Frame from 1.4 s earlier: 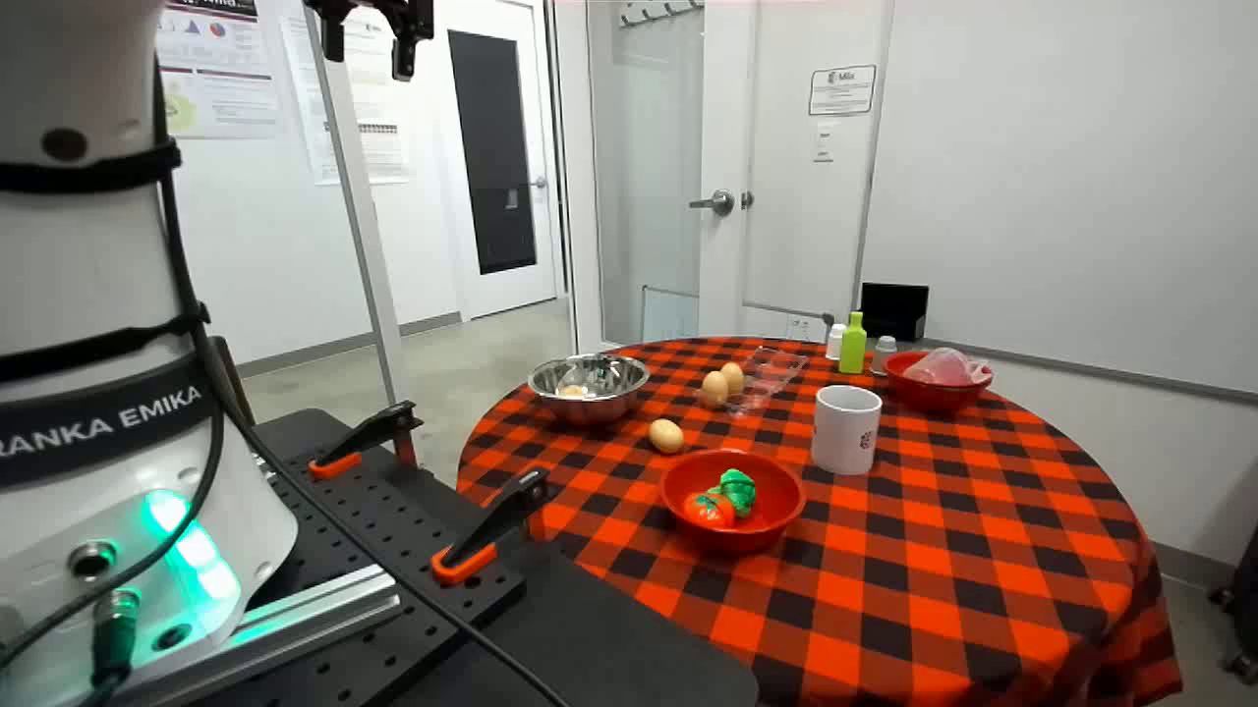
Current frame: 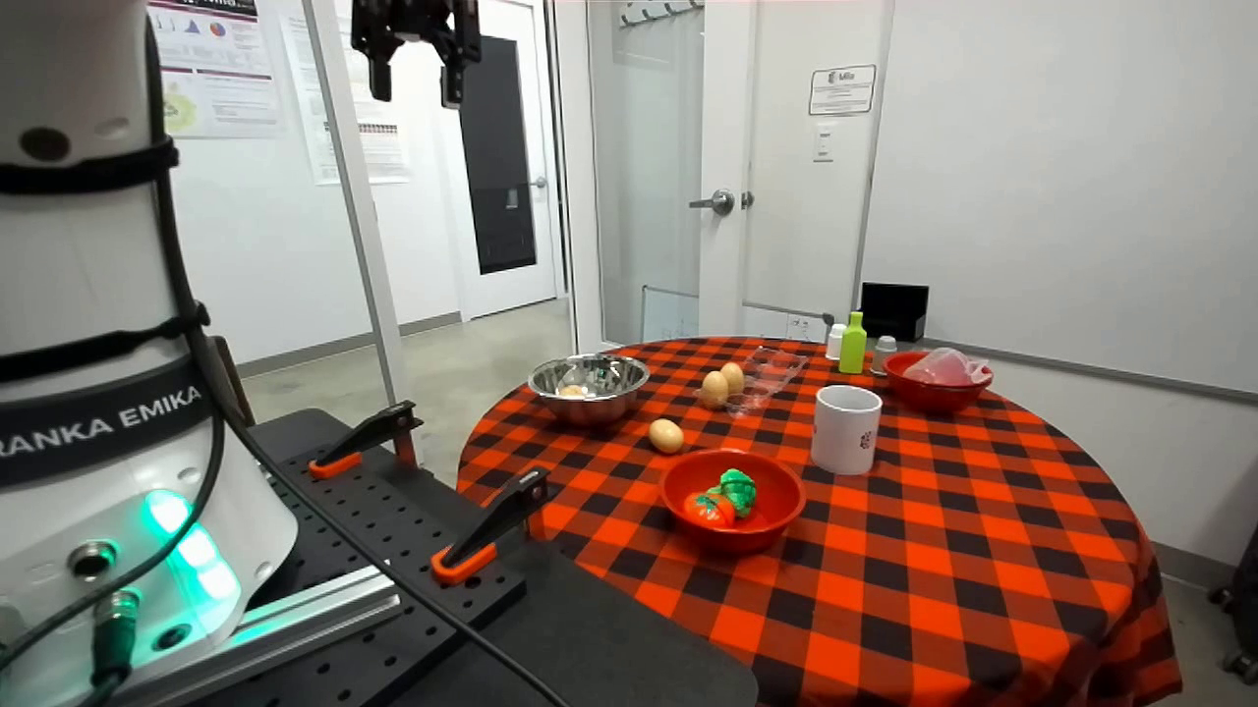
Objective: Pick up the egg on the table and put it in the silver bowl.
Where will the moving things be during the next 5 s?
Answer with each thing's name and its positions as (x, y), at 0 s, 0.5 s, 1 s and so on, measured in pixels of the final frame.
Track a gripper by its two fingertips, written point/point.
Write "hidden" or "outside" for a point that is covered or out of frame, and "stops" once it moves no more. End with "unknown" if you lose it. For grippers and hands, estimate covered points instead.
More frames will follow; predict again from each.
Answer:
brown egg: (666, 436) (666, 436) (666, 436) (666, 436) (666, 436) (666, 436) (666, 436) (666, 436) (666, 436) (670, 420) (675, 402)
gripper: (451, 109)/(387, 103) (528, 164)/(466, 166) (581, 229)/(511, 239) (627, 279)/(554, 288) (657, 315)/(591, 321) (661, 354)/(600, 357) (669, 390)/(612, 392) (686, 411)/(632, 413) (687, 426)/(635, 429) (684, 448)/(644, 450) (688, 446)/(662, 448)

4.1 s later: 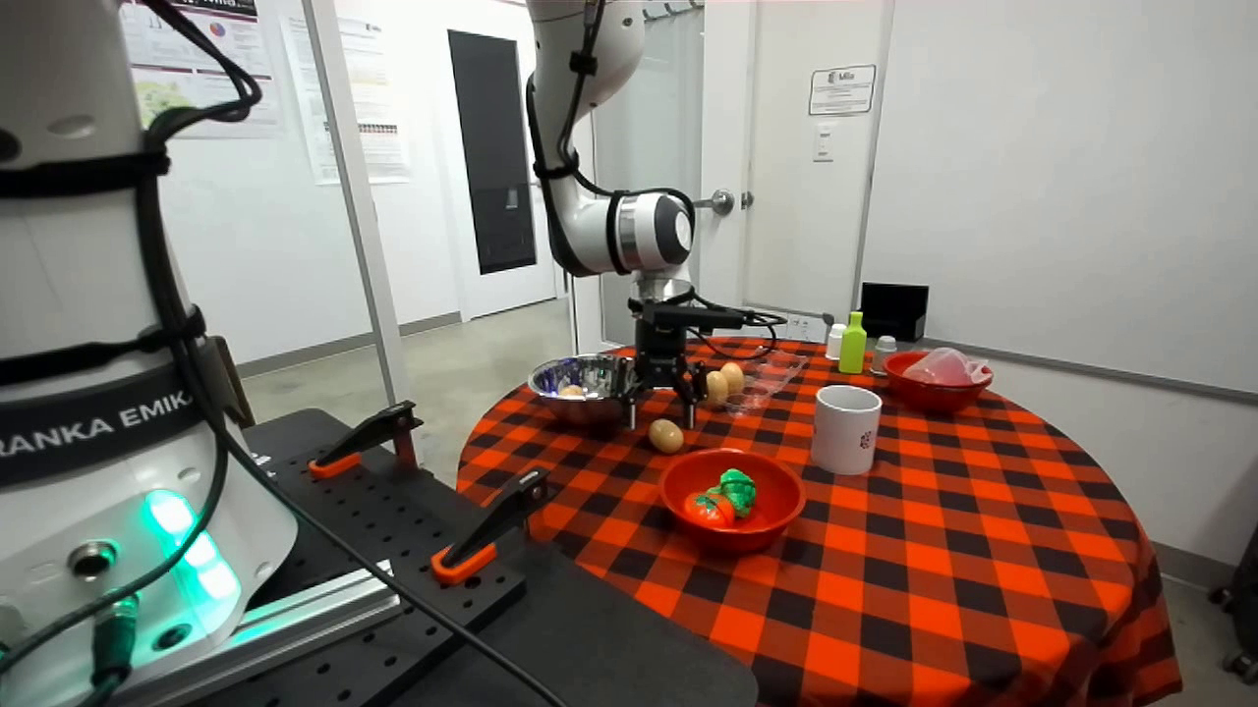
brown egg: (666, 436) (671, 418) (676, 400) (676, 378) (611, 307) (569, 291) (565, 315) (574, 348) (584, 381) (589, 389) (595, 397)
gripper: (687, 429)/(635, 432) (684, 449)/(648, 451) (690, 444)/(664, 446) (696, 395)/(668, 398) (635, 318)/(605, 321) (577, 303)/(549, 303) (581, 336)/(556, 333) (593, 371)/(569, 368) (600, 393)/(577, 390) (604, 401)/(582, 398) (617, 399)/(582, 395)

